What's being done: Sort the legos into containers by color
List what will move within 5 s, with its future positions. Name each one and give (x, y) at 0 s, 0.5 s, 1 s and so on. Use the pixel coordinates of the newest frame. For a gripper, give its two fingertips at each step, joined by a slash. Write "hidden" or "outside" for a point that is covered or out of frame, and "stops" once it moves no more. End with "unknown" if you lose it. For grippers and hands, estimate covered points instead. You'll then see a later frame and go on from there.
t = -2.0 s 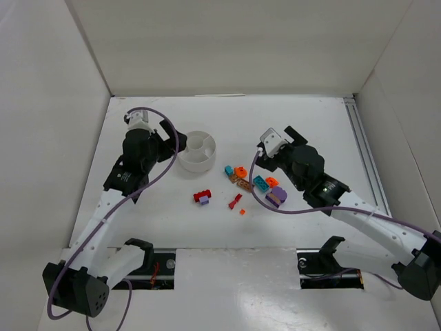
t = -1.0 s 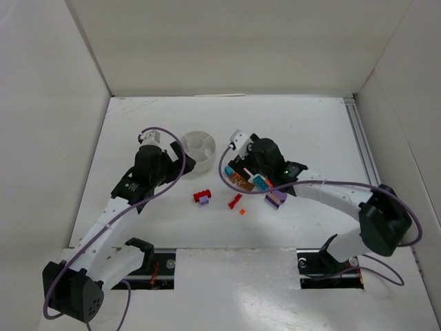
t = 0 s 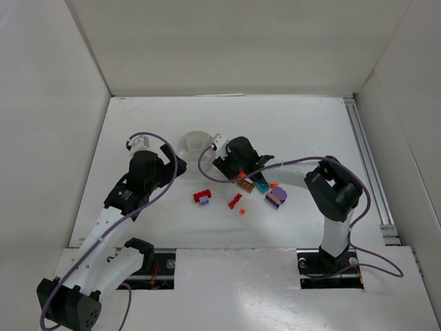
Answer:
robot's left gripper: (164, 175)/(184, 162) (162, 175)/(183, 162) (161, 177)/(181, 163) (160, 177)/(180, 163) (160, 177)/(180, 163) (160, 177)/(180, 163) (160, 177)/(180, 163) (175, 174)/(196, 165) (234, 176)/(258, 171) (256, 186)/(278, 177) (255, 185)/(275, 176)
robot's right gripper: (222, 171)/(230, 160) (225, 170)/(230, 164) (224, 171)/(230, 164) (225, 164)/(228, 160) (195, 147)/(197, 140) (190, 152)/(191, 145) (189, 156)/(191, 144) (236, 142)/(250, 120) (324, 159)/(352, 156) (329, 170)/(357, 169) (329, 170)/(357, 169)

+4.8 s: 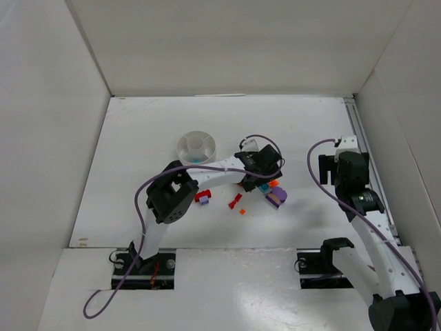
robot's left gripper: (256, 186)/(276, 177) (251, 182)/(267, 173) (253, 181)/(265, 175) (255, 180)/(262, 177) (245, 171)/(252, 168) (207, 150)/(214, 145) (183, 148)/(188, 142) (180, 149)/(186, 143) (181, 153)/(187, 147) (180, 155)/(185, 150) (183, 156)/(188, 151)
robot's right gripper: (329, 170)/(357, 169) (330, 169)/(358, 169) (330, 171)/(358, 170) (330, 170)/(358, 170) (329, 169)/(357, 168) (325, 168)/(352, 164) (323, 167)/(350, 162) stops

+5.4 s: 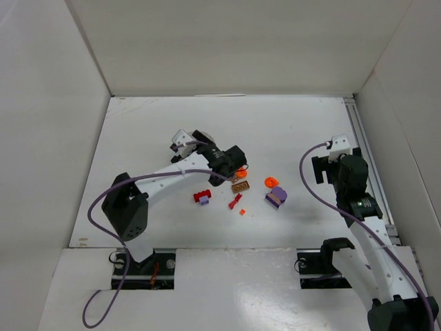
robot's left gripper: (182, 152)/(194, 138) (175, 149)/(194, 133) (194, 150)/(197, 149) (192, 162)/(193, 162) (191, 164)/(192, 163) (195, 158)/(195, 158) (182, 154)/(204, 146) (175, 173)/(197, 165) (175, 180)/(197, 172) stops
robot's right gripper: (321, 166)/(348, 160) (318, 167)/(344, 160) (316, 167)/(342, 160) (315, 168)/(339, 160) (315, 168)/(340, 160) (316, 168)/(341, 160) (302, 166)/(325, 154) (253, 171)/(269, 156) (238, 172)/(249, 163) (237, 173)/(245, 166) (236, 172)/(243, 166)

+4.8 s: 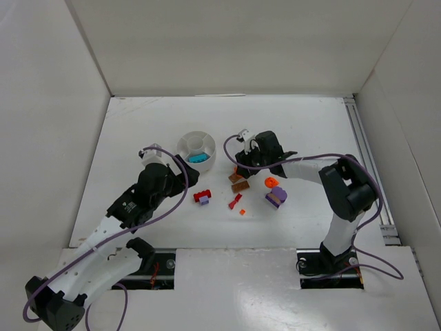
round orange piece: (240, 172) (241, 171) (241, 169) (231, 148) (209, 130) (207, 132) (207, 141) (209, 147) stops
robot's left gripper: (177, 182)/(198, 172) (176, 183)/(197, 173) (177, 183)/(197, 174) (176, 183)/(196, 172) (174, 184)/(194, 172) (173, 183)/(193, 171) (170, 183)/(190, 171) (168, 179)/(189, 166) (168, 178)/(190, 166) (171, 168)/(195, 159) (228, 166)/(252, 168)
robot's right gripper: (236, 172)/(244, 166) (236, 169)/(240, 166) (238, 165)/(240, 163) (232, 151)/(234, 148) (204, 130)/(205, 126) (200, 130)/(201, 127) (206, 136)/(206, 133) (207, 147)/(207, 144) (209, 147)/(210, 137) (234, 124)/(244, 102) (319, 158)/(345, 152)

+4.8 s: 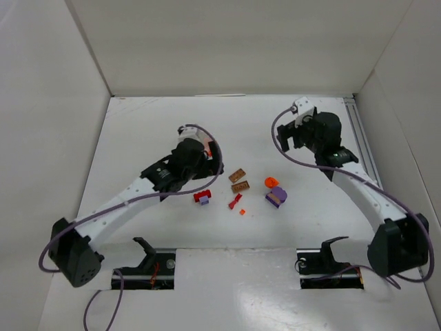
robot's left gripper: (198, 168)/(222, 164) (256, 168)/(279, 171) (267, 177)/(280, 180) (265, 179)/(273, 181) (266, 177)/(273, 179) (256, 161)/(263, 162) (209, 138)/(216, 136) (199, 141)/(205, 139) (206, 140)/(213, 139) stops
robot's right gripper: (278, 135)/(299, 123) (331, 171)/(358, 167) (329, 174)/(357, 170) stops

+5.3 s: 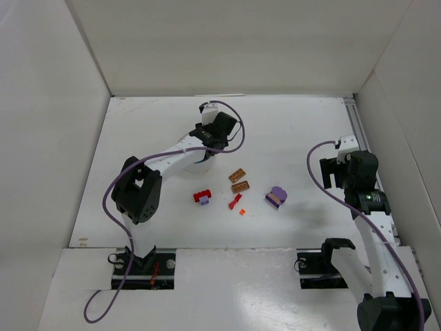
robot's left gripper: (208, 142)/(218, 140) (207, 142)/(220, 139) (206, 138)/(228, 134) (188, 156)/(213, 150) (176, 176)/(200, 168) (175, 179)/(199, 171) (175, 179)/(199, 171) (175, 180)/(198, 170) (171, 187)/(193, 175) (173, 186)/(195, 173) (176, 186)/(198, 175)
robot's right gripper: (329, 174)/(356, 169) (328, 174)/(355, 169) (319, 170)/(344, 161) (262, 192)/(273, 171) (245, 211)/(251, 199) (241, 218)/(247, 206) (238, 216)/(242, 209) (241, 208)/(243, 205) (223, 143)/(224, 140) (205, 144)/(207, 138) (207, 149)/(212, 130)

